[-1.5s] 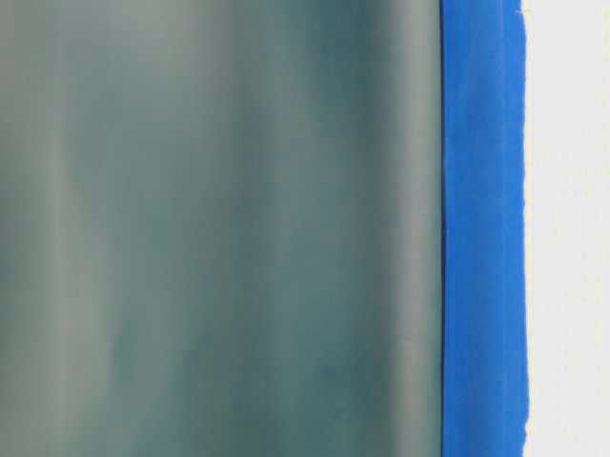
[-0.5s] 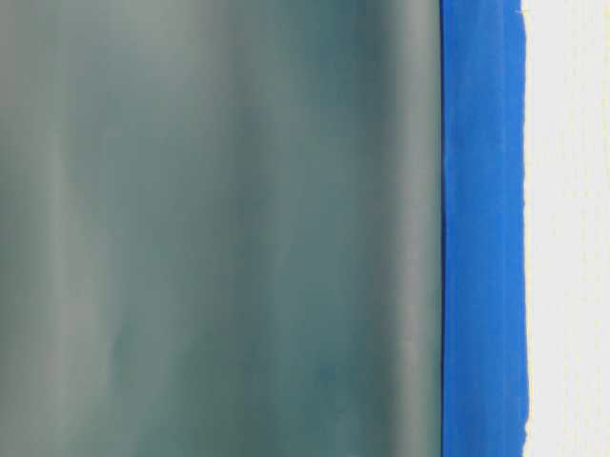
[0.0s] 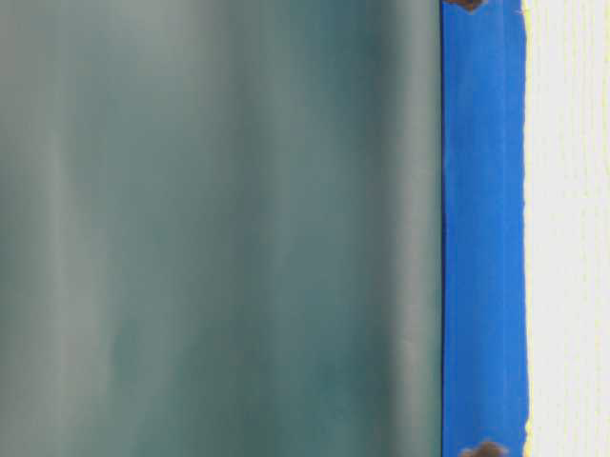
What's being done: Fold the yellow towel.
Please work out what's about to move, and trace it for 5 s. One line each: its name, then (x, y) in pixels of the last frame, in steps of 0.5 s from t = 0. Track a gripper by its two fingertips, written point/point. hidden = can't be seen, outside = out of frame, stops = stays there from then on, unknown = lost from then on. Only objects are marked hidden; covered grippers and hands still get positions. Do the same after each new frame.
yellow striped towel: (568, 228) (567, 228) (566, 227) (552, 229) (537, 229) (548, 231) (573, 235) (596, 177) (608, 90) stops
left gripper: (498, 445)/(473, 451) (514, 442)/(498, 444) (530, 440)/(523, 438) (496, 437)/(492, 433) outside outside outside outside outside outside outside
right gripper: (472, 10)/(467, 5) (492, 15)/(491, 9) (512, 19)/(514, 14) (489, 22)/(494, 16) (458, 9)/(462, 6) outside outside outside outside outside outside

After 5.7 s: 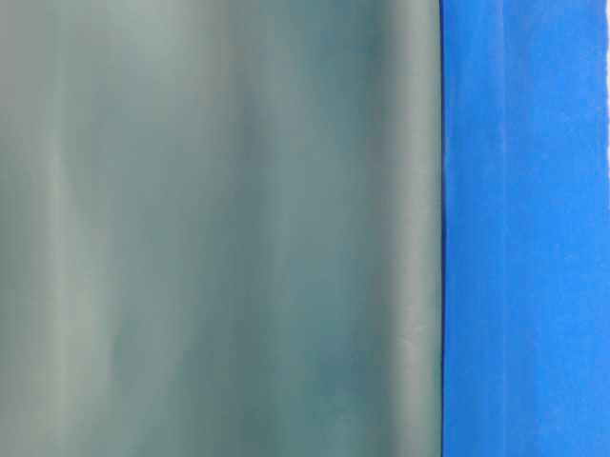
yellow striped towel: (608, 90) (607, 124) (583, 192) (542, 229) (517, 229) (508, 230) (518, 104) (510, 90) (519, 150) (529, 174) (538, 198)
left gripper: outside outside outside outside outside (480, 322)/(470, 316) (483, 54)/(472, 47) (515, 0)/(505, 0) (598, 95)/(589, 87) (604, 174)/(599, 167) (608, 253)/(608, 247)
right gripper: outside outside outside outside (399, 48)/(405, 42) (360, 121)/(366, 116) (340, 147)/(346, 142) (338, 149)/(344, 144) (375, 181)/(381, 176) (383, 209)/(389, 204) (391, 238)/(396, 232)

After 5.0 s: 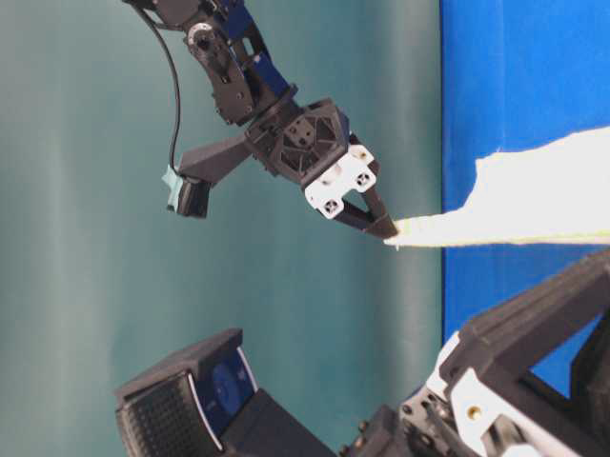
yellow striped towel: (539, 198) (540, 223) (547, 242) (547, 242) (547, 242) (547, 242) (547, 242) (542, 242) (537, 242) (534, 242) (556, 242)
left gripper: (608, 253)/(608, 248) (567, 314)/(557, 282) (494, 375)/(465, 339) (403, 396)/(386, 380) (423, 352)/(410, 344) (474, 306)/(464, 299) (495, 295)/(489, 289) (483, 296)/(478, 290) (464, 298)/(459, 292) (469, 308)/(463, 301) (539, 339)/(532, 332)
right gripper: (391, 238)/(396, 232) (371, 226)/(379, 219) (338, 183)/(346, 177) (337, 130)/(347, 123) (381, 144)/(390, 137) (456, 177)/(465, 170) (488, 187)/(494, 182) (478, 185)/(484, 180) (460, 182)/(466, 177) (457, 179)/(464, 173) (508, 168)/(517, 161)

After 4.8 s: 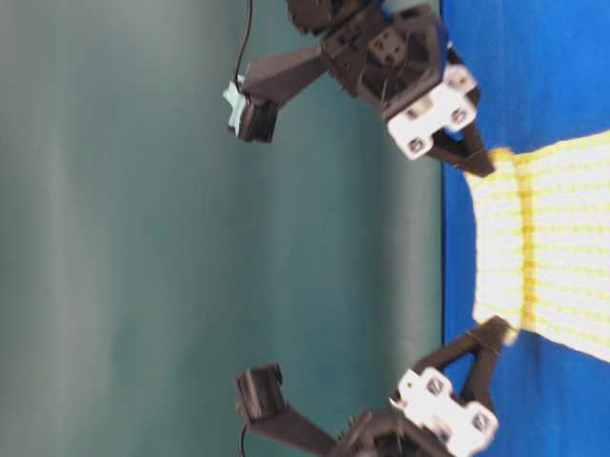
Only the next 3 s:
yellow striped towel: (546, 243) (569, 240) (580, 244) stops
left gripper: (507, 326)/(501, 319) (584, 359)/(576, 350) (608, 390)/(608, 383) (608, 415)/(608, 401) (604, 429)/(591, 402) (593, 440)/(555, 402) outside
right gripper: (486, 175)/(493, 169) (539, 157)/(551, 149) (591, 142)/(599, 130) (608, 140)/(608, 126) (579, 137)/(585, 123) (519, 134)/(538, 122) outside

